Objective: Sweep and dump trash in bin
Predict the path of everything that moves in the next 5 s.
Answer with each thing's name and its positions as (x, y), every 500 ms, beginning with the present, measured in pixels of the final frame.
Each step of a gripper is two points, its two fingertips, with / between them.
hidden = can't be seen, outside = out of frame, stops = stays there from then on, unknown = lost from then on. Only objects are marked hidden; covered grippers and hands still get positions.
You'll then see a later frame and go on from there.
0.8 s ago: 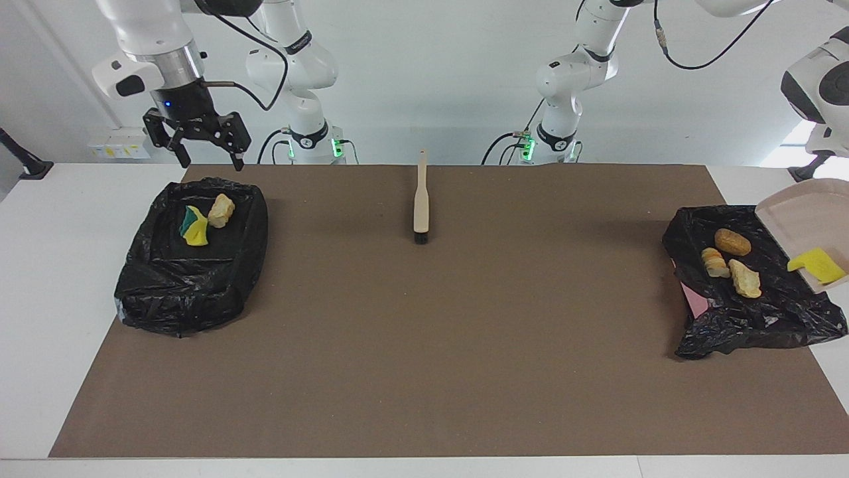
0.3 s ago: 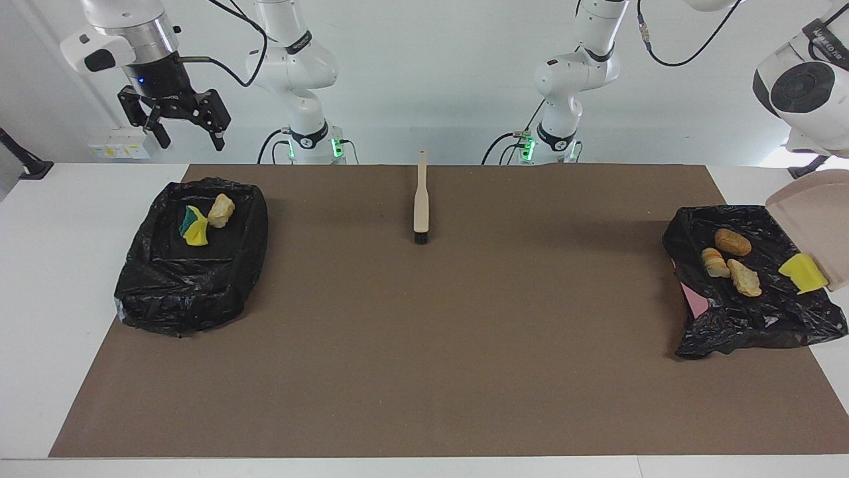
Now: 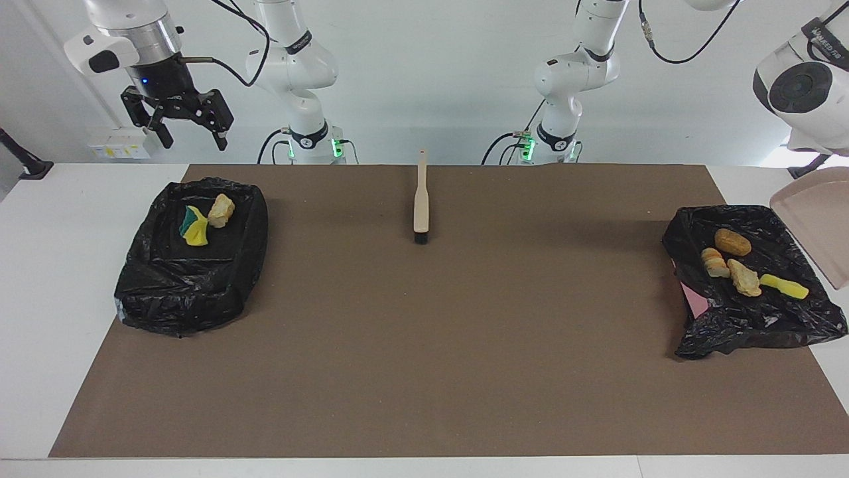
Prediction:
beige dustpan: (828, 222) (796, 227) (695, 243) (598, 257) (514, 274) (464, 289) (439, 296) (422, 299) stops
robot's left gripper: outside outside (753, 199)/(763, 210) (640, 213)/(649, 222) (545, 225)/(555, 233) (482, 237)/(494, 242) (445, 244)/(457, 246) (421, 253)/(436, 255) (443, 260)/(479, 261) (519, 287)/(556, 282) (586, 285)/(627, 287)
robot's right gripper: (172, 145)/(222, 147) (176, 146)/(226, 149) (178, 147)/(227, 148) (190, 144)/(238, 147) (190, 145)/(238, 148) (190, 146)/(238, 149) (189, 148)/(237, 151) stops

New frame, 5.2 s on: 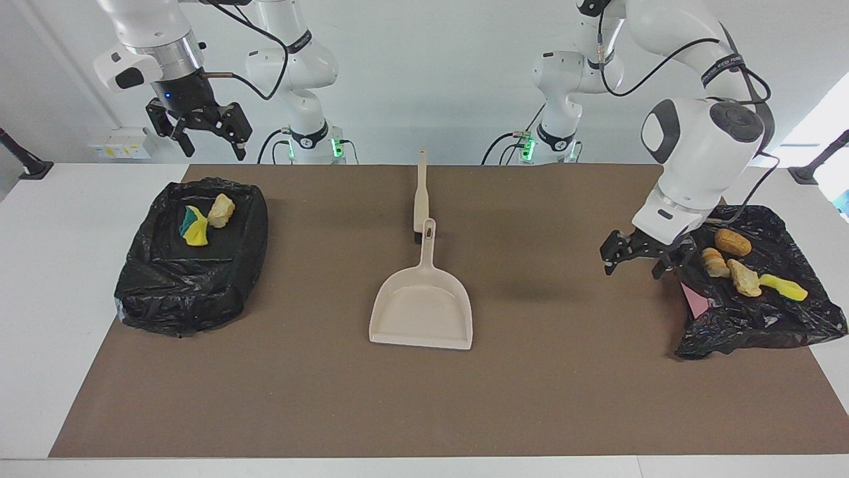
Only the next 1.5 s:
robot's left gripper: (615, 269)/(659, 272) (647, 237)/(692, 240) (663, 197)/(709, 198) (663, 183)/(710, 184)

